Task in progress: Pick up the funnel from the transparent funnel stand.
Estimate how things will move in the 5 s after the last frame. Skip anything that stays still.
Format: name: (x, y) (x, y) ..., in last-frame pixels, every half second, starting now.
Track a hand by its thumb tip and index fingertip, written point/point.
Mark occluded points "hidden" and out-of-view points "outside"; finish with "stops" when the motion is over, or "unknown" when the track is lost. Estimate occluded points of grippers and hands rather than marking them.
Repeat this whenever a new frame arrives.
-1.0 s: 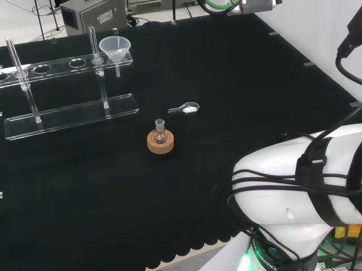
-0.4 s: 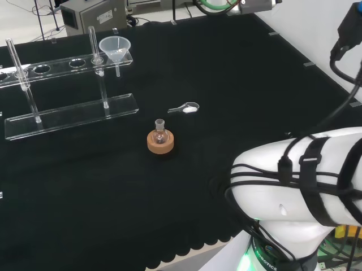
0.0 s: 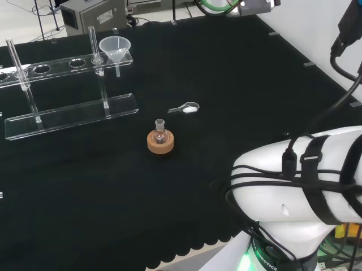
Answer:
white robot hand: outside outside (165, 12)/(173, 3) (140, 17)/(148, 5) (124, 20)/(130, 6) (117, 36)/(118, 16) (113, 46)/(113, 25) (110, 57)/(107, 33) (111, 60)/(106, 36) (114, 63)/(107, 38) (116, 63)/(108, 39)

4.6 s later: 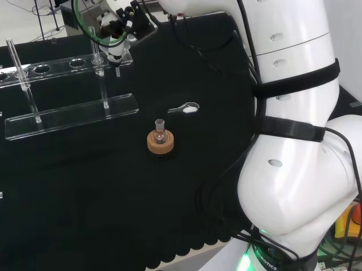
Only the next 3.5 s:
translucent plastic funnel: (115, 50) (115, 50) (115, 50) (116, 51) (114, 44) (110, 23) (108, 9) (120, 23)
white robot hand: (115, 63)/(107, 38) (116, 64)/(109, 40) (117, 64)/(110, 41) (117, 63)/(112, 43) (117, 56)/(111, 37) (116, 35)/(107, 16) (115, 21)/(105, 4) (127, 36)/(118, 15)

